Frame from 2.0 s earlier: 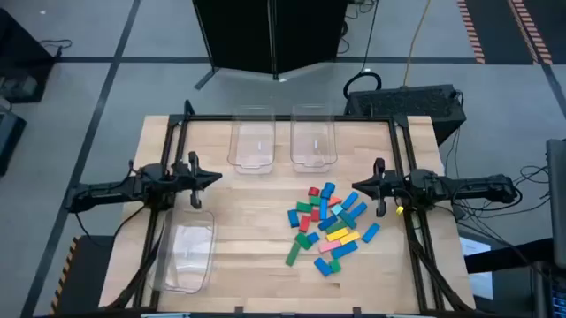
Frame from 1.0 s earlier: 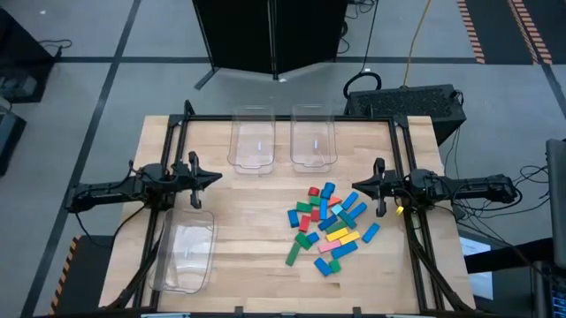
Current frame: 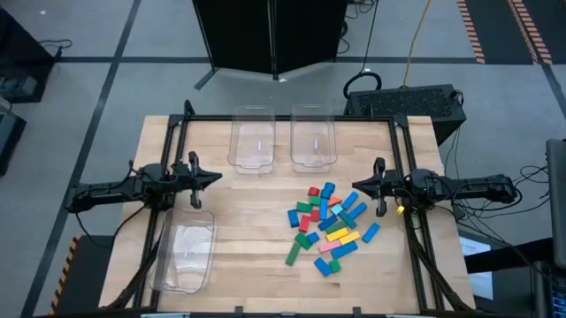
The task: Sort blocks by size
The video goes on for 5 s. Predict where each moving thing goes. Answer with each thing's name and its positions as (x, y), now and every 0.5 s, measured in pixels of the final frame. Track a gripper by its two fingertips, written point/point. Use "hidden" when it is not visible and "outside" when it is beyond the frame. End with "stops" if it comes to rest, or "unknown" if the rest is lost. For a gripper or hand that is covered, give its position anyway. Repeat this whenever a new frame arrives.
robot's left gripper: (222, 177)/(222, 177) (222, 176)/(222, 176) (221, 173)/(221, 173) (218, 162)/(219, 165) (219, 157)/(221, 163) (228, 155)/(230, 161) (244, 157)/(246, 163) (257, 160)/(259, 166) (261, 156)/(262, 162) (270, 161)/(271, 168) (271, 159)/(272, 165)
robot's right gripper: (352, 185)/(352, 185) (354, 177)/(354, 176) (356, 169)/(356, 168) (357, 163)/(362, 155) (355, 162)/(361, 152) (351, 163)/(358, 152) (349, 171)/(355, 161) (345, 186)/(350, 177) (353, 202)/(358, 193) (358, 213)/(360, 202) (359, 212)/(360, 200)

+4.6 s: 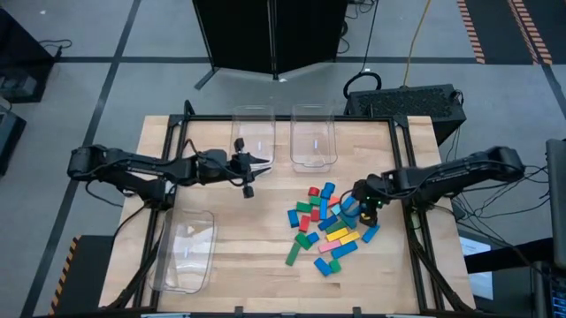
blue cylinder block: (357, 210) hidden hidden hidden hidden hidden hidden hidden hidden (327, 185) (319, 159)
robot's right gripper: (358, 214)/(360, 203) (360, 214)/(359, 201) (362, 215)/(361, 203) (358, 218)/(357, 205) (358, 218)/(359, 205) (355, 219)/(359, 209) (355, 218)/(357, 211) (353, 218)/(355, 213) (342, 210)/(345, 205) (320, 189)/(323, 185) (312, 161)/(316, 157)

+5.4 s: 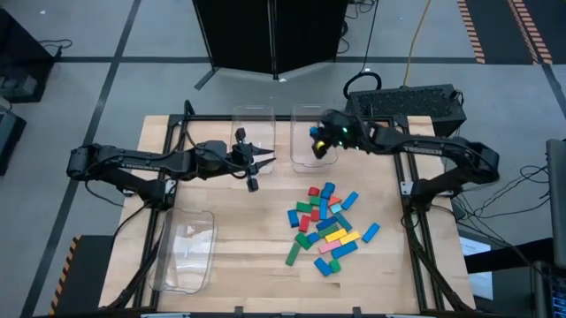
blue cylinder block: (317, 133) (311, 133) (311, 137) (311, 142) stops
robot's right gripper: (311, 133)/(315, 130) (305, 136)/(309, 132) (308, 138)/(312, 135) (307, 138)/(311, 135) (306, 139)/(313, 134) (306, 136)/(312, 130) (316, 134)/(322, 127) (323, 157)/(328, 150) (340, 186)/(344, 178) (352, 211)/(353, 201) (365, 239)/(361, 228)

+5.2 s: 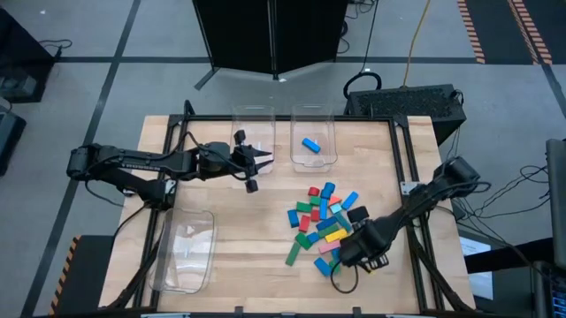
blue cylinder block: hidden (371, 232) hidden hidden hidden hidden hidden (311, 176) (311, 148) hidden hidden
robot's right gripper: (368, 243)/(363, 233) (374, 242)/(369, 233) (377, 234)/(372, 225) (370, 238)/(365, 229) (369, 235)/(367, 233) (352, 230)/(351, 226) (331, 217)/(332, 214) (307, 185)/(308, 182) (307, 149)/(309, 146) (315, 129)/(317, 127) (311, 133)/(313, 131)

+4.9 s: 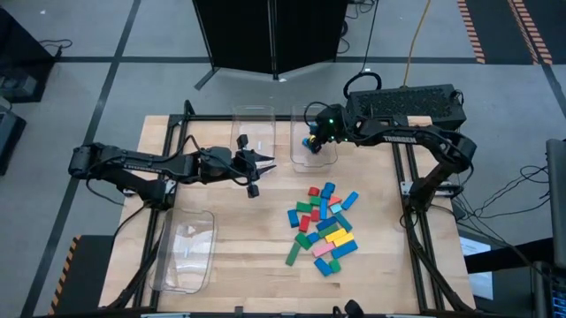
robot's left gripper: (275, 159)/(276, 165) (275, 159)/(276, 165) (274, 159)/(276, 165) (274, 159)/(275, 165) (274, 159)/(275, 165) (274, 159)/(275, 165) (271, 174)/(271, 181) (280, 195)/(280, 202) (287, 207)/(286, 213) (285, 229)/(281, 242) (285, 229)/(287, 244)
robot's right gripper: (311, 132)/(313, 130) (307, 135)/(310, 132) (306, 135)/(310, 131) (317, 141)/(321, 135) (336, 162)/(339, 155) (340, 179)/(343, 171) (344, 197)/(346, 189) (352, 212)/(352, 204) (354, 213)/(354, 205) (351, 209)/(350, 200) (345, 206)/(347, 197)

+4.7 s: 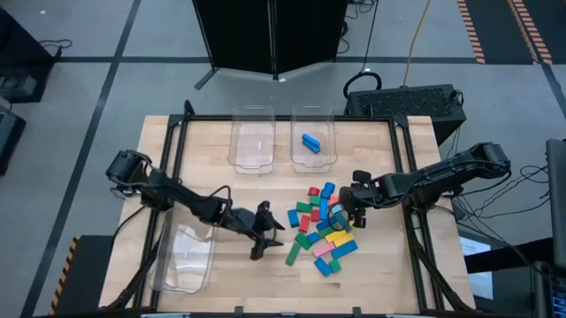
robot's left gripper: (285, 230)/(283, 245) (285, 231)/(287, 246) (292, 233)/(298, 247) (291, 240)/(298, 253) (291, 240)/(298, 252) (293, 234)/(301, 247) (291, 236)/(300, 248) (287, 241)/(297, 253) (281, 239)/(291, 251) (282, 241)/(287, 248) (285, 238)/(288, 243)

